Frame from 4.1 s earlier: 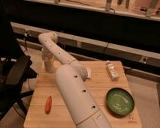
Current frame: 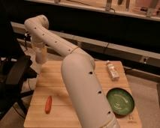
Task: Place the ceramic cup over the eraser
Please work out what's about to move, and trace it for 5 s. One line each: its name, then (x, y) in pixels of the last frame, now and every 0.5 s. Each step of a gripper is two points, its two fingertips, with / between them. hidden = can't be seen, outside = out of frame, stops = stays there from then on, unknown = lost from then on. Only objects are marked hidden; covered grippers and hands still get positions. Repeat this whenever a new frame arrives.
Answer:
white ceramic cup: (41, 56) (45, 57) (49, 58) (53, 59) (56, 60) (59, 61) (62, 62) (65, 63) (68, 64) (71, 65) (75, 66)
robot's right gripper: (40, 54)/(39, 53) (47, 55)/(45, 54) (49, 56)/(47, 54) (51, 57)/(49, 56) (51, 56)/(50, 56) (56, 57)/(55, 56) (61, 57)/(60, 56) (65, 57)/(64, 57) (69, 59)/(69, 58) (74, 60)/(73, 59) (77, 62)/(77, 61)

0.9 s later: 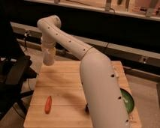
white ceramic cup: (49, 58) (52, 59) (55, 60) (58, 61) (61, 62) (65, 63) (68, 64) (71, 65) (74, 66) (77, 67) (80, 68)
robot's right gripper: (49, 55)/(47, 54) (51, 57)/(49, 55) (51, 56)/(49, 56) (55, 56)/(55, 56) (59, 57)/(58, 56) (64, 57)/(63, 57) (69, 58)/(68, 58) (73, 60)/(72, 59) (76, 61)/(75, 60) (79, 63)/(78, 62) (83, 66)/(82, 65)

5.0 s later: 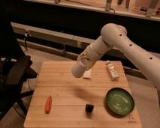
white ceramic cup: (80, 68) (82, 70) (83, 71) (84, 73) (86, 75) (87, 77) (89, 79) (90, 81) (91, 83) (93, 85) (94, 86)
robot's right gripper: (83, 66)/(82, 65) (86, 69)/(85, 68) (88, 71)/(87, 70) (89, 73)/(89, 72) (90, 74)/(90, 73) (92, 76)/(91, 75) (93, 78)/(93, 77) (94, 79)/(94, 78) (95, 81)/(95, 80) (96, 83)/(96, 81) (97, 84)/(96, 83)

